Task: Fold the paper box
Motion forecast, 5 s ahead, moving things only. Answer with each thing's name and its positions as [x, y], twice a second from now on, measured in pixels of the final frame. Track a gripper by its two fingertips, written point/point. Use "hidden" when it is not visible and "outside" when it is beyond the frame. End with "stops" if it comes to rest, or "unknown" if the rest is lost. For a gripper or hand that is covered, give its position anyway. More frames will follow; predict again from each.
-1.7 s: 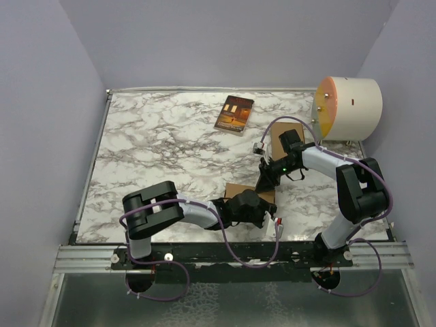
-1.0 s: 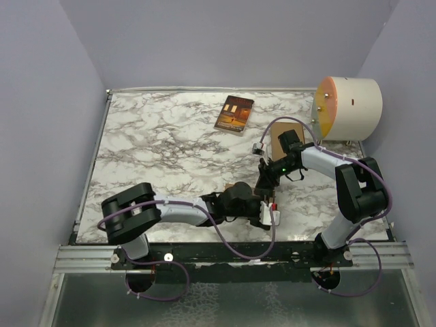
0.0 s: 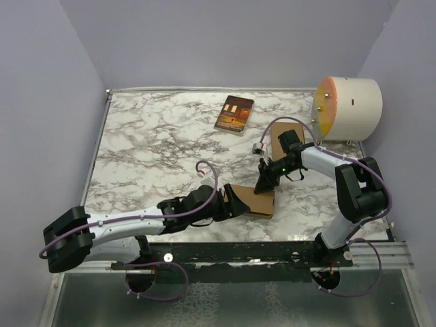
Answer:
robot's left gripper: [236, 212]/[249, 208] [224, 221]/[235, 212] [223, 217]/[233, 208] [227, 210]/[234, 202] [228, 206]/[229, 204] [223, 195]/[227, 192] [225, 171]/[235, 173] [214, 194]/[223, 199] [212, 194]/[221, 195] [212, 194]/[223, 194] [219, 196]/[231, 195]
robot's right gripper: [255, 192]/[255, 189] [255, 192]/[255, 189] [255, 192]/[255, 189] [255, 192]/[255, 189] [255, 191]/[255, 188] [255, 191]/[257, 184] [258, 182]/[259, 160] [252, 181]/[254, 172] [251, 185]/[252, 182] [253, 182]/[254, 181] [255, 181]/[255, 180]

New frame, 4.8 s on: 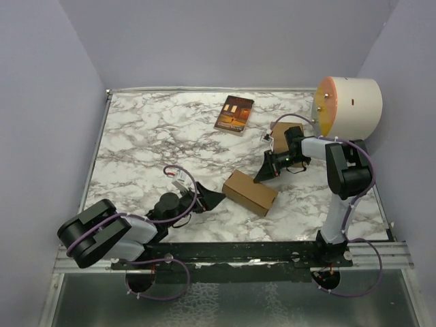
brown cardboard box: [250, 193] [250, 193] [250, 193] [250, 193] [240, 185] [231, 178] [213, 169] [177, 160] [144, 169] [144, 178] [144, 178]
robot's left gripper: [214, 196]/[226, 195] [220, 196]/[232, 192] [227, 198]/[237, 190] [234, 193]/[241, 184] [234, 192]/[240, 187] [225, 185]/[232, 181] [197, 160]/[209, 157] [170, 143]/[183, 147] [147, 154]/[157, 161] [149, 161]/[166, 174] [165, 158]/[186, 170]
robot's right gripper: [255, 181]/[255, 180] [255, 181]/[255, 180] [255, 181]/[255, 181] [255, 181]/[255, 180] [255, 180]/[256, 179] [268, 165]/[269, 160] [270, 164]/[272, 159] stops

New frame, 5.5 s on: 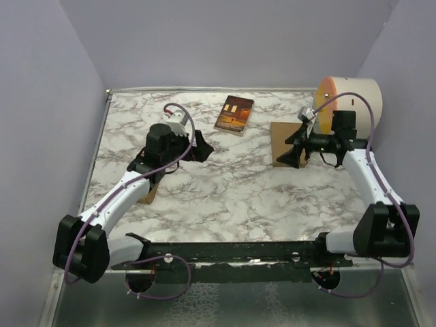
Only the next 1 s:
robot's left gripper: [193, 144]/[212, 148] [177, 89]/[197, 92] [170, 74]/[192, 80]
robot's right gripper: [277, 158]/[285, 141] [304, 95]/[330, 73] [312, 82]/[341, 66]

